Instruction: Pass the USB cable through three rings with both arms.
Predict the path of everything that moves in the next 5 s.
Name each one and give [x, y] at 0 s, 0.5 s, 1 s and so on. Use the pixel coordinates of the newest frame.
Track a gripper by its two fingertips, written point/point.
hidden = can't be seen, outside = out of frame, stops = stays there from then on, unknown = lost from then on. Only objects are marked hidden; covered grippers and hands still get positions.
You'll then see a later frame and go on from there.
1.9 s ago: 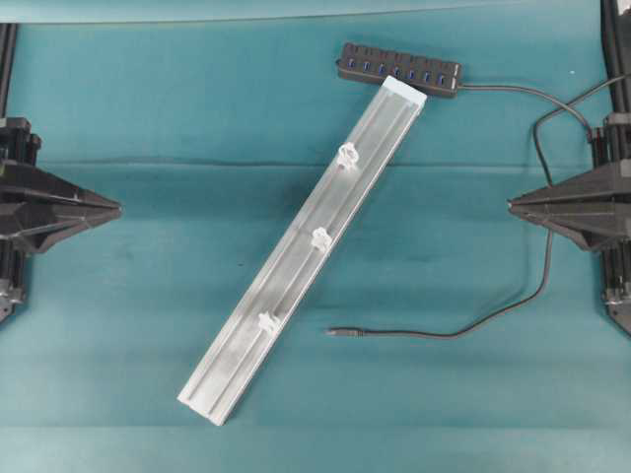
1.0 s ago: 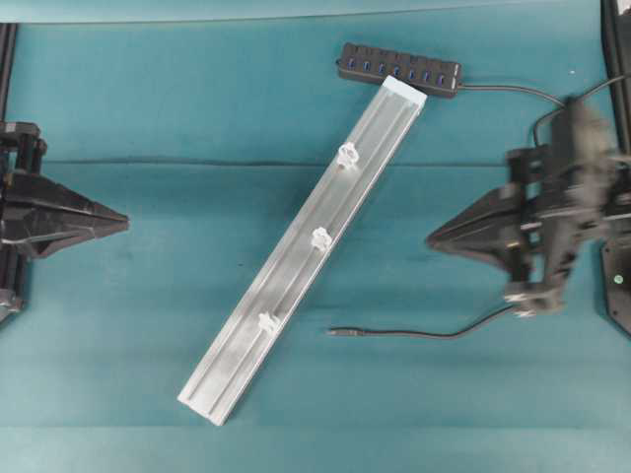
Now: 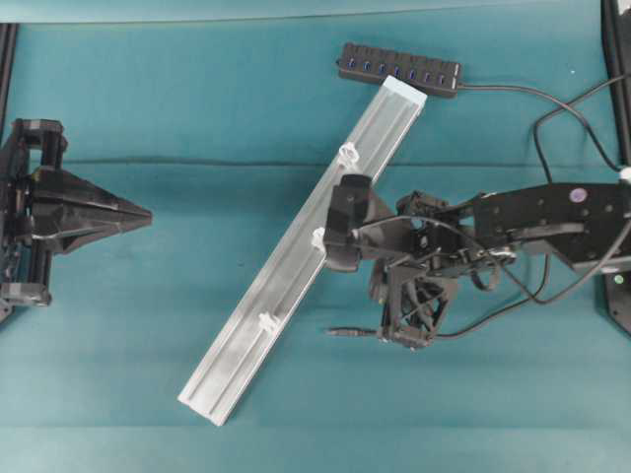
robot's left gripper: [143, 217]/[143, 217] [143, 196]/[143, 196] [140, 190]/[140, 190] [136, 188]/[136, 188] [133, 187]/[133, 187] [130, 186]/[130, 186] [130, 186]/[130, 186] [129, 186]/[129, 186] [129, 187]/[129, 187] [127, 186]/[127, 186] [121, 220]/[121, 220]
robot's right gripper: [369, 306]/[374, 278] [378, 331]/[387, 269] [363, 365]/[364, 305] [371, 365]/[372, 309] [371, 354]/[371, 317] [376, 359]/[376, 328] [375, 361]/[375, 329] [371, 359]/[371, 331] [370, 355]/[371, 339] [373, 353]/[373, 344] [375, 328]/[375, 319]

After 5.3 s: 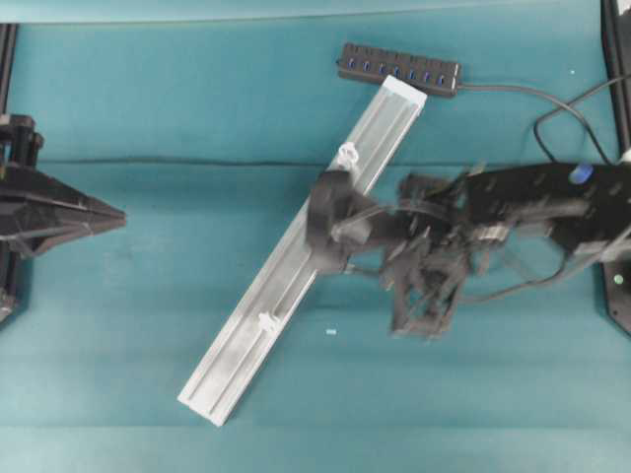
black USB cable: [545, 180] [552, 143] [545, 108] [537, 74] [523, 69] [518, 67] [509, 67] [500, 68] [494, 69] [487, 71] [483, 73]
robot's left gripper: [112, 216]/[112, 216] [105, 212]/[105, 212] [102, 217]/[102, 217] [86, 218]/[86, 218] [99, 208]/[99, 208] [148, 145]/[148, 212] [189, 127]/[201, 188] [221, 122]/[238, 179] [235, 124]/[253, 180] [237, 123]/[255, 179] [244, 127]/[262, 182]
robot's right gripper: [393, 280]/[393, 270] [421, 196]/[421, 185] [430, 109]/[429, 98] [416, 73]/[413, 64] [425, 90]/[421, 82] [415, 96]/[411, 88] [408, 107]/[404, 99] [399, 118]/[395, 110] [389, 135]/[385, 127] [375, 147]/[371, 140] [362, 152]/[358, 145]

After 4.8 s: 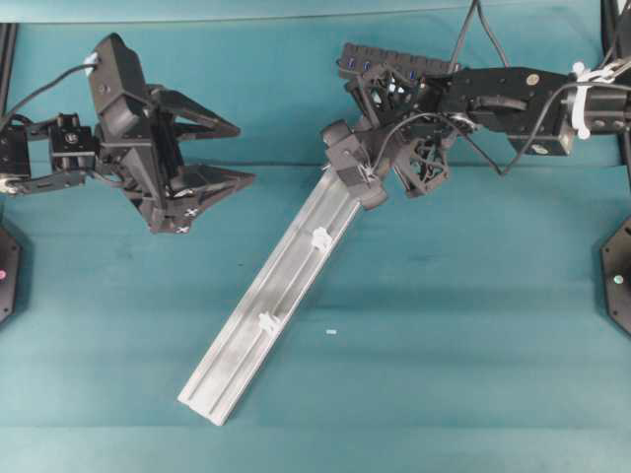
robot's left gripper: [238, 124]/[256, 180] [263, 129]/[282, 183] [306, 129]/[328, 178] [319, 142]/[341, 188] [327, 141]/[349, 186] [335, 150]/[347, 175] [337, 161]/[339, 166] [336, 162]/[339, 166] [329, 164]/[332, 169] [323, 175]/[327, 179] [321, 182]/[325, 186]
robot's right gripper: [363, 151]/[359, 144] [363, 153]/[359, 145] [363, 153]/[359, 145] [363, 154]/[359, 146] [363, 154]/[359, 146] [363, 154]/[359, 146] [363, 154]/[359, 146] [366, 159]/[358, 144] [377, 165]/[360, 113] [364, 174]/[345, 122] [350, 193]/[330, 148]

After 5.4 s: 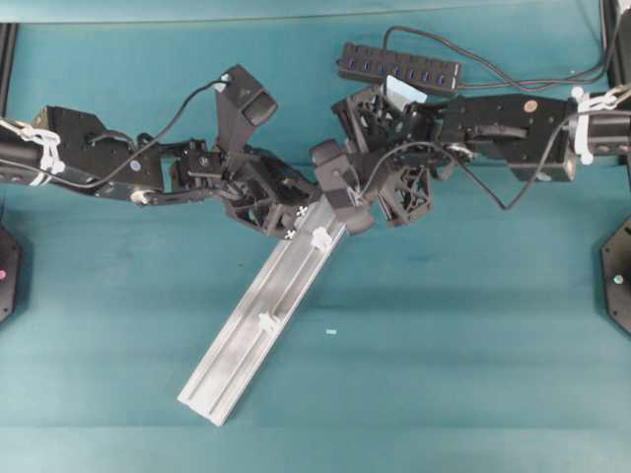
black USB cable: [473, 77] [473, 77] [473, 77] [473, 78] [470, 82] [468, 86] [466, 90] [464, 94] stops
robot's left gripper: [321, 185]/[324, 189] [320, 186]/[324, 189] [283, 181]/[315, 218] [237, 177]/[262, 221] [209, 166]/[229, 216] [197, 162]/[216, 213] [196, 160]/[215, 211] [195, 161]/[214, 212] [206, 176]/[227, 217] [252, 189]/[274, 227] [280, 214]/[303, 253]
robot's right gripper: [342, 177]/[338, 167] [341, 176]/[337, 168] [346, 174]/[341, 166] [350, 178]/[344, 171] [354, 194]/[348, 188] [349, 204]/[343, 198] [341, 215]/[335, 209] [333, 230]/[327, 224] [330, 235]/[324, 228] stops

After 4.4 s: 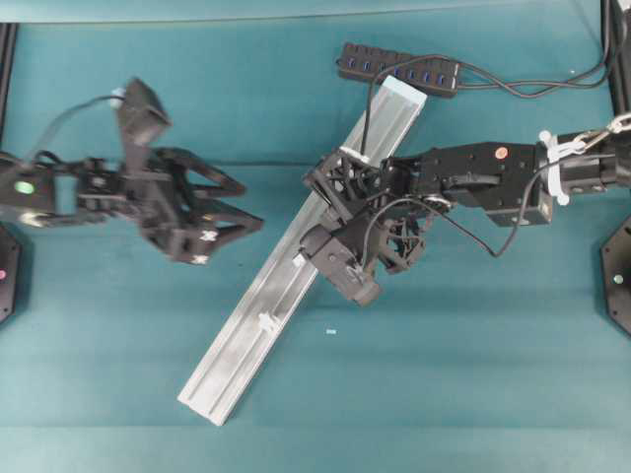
robot's left gripper: [243, 186]/[264, 224] [273, 214]/[295, 253] [291, 227]/[312, 267] [299, 223]/[321, 262] [305, 225]/[328, 261] [313, 241]/[317, 247] [314, 241]/[318, 246] [310, 247]/[313, 251] [288, 256]/[292, 260] stops
robot's right gripper: [328, 234]/[322, 227] [328, 233]/[322, 226] [328, 229]/[322, 223] [328, 229]/[322, 223] [326, 229]/[320, 222] [327, 229]/[321, 222] [329, 232]/[323, 225] [347, 251]/[316, 200] [339, 249]/[309, 198] [317, 266]/[288, 218] [307, 263]/[291, 231]

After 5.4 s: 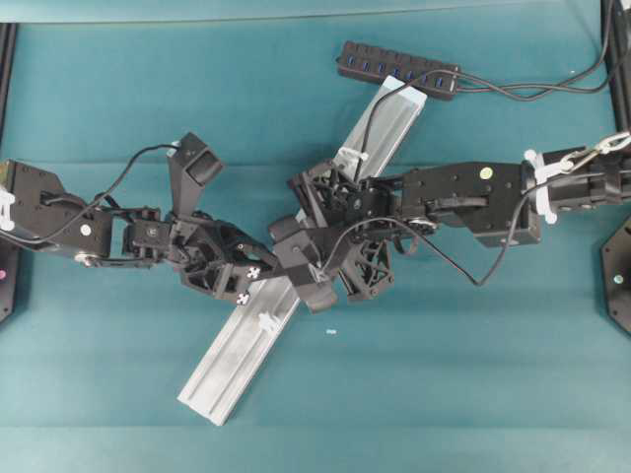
black USB cable: [456, 104] [456, 105] [456, 107] [455, 111] [453, 117] [452, 122] [451, 128] [451, 133] stops
robot's left gripper: [286, 258]/[289, 262] [264, 249]/[285, 274] [204, 257]/[227, 296] [161, 251]/[176, 295] [143, 251]/[153, 298] [139, 250]/[148, 297] [138, 250]/[147, 297] [161, 250]/[166, 296] [204, 273]/[212, 315] [236, 301]/[248, 344] [244, 312]/[258, 354]
robot's right gripper: [297, 251]/[294, 244] [300, 246]/[296, 239] [309, 252]/[304, 246] [314, 269]/[309, 264] [299, 281]/[294, 276] [297, 292]/[292, 287] [280, 308]/[275, 303] [270, 314]/[264, 309] stops

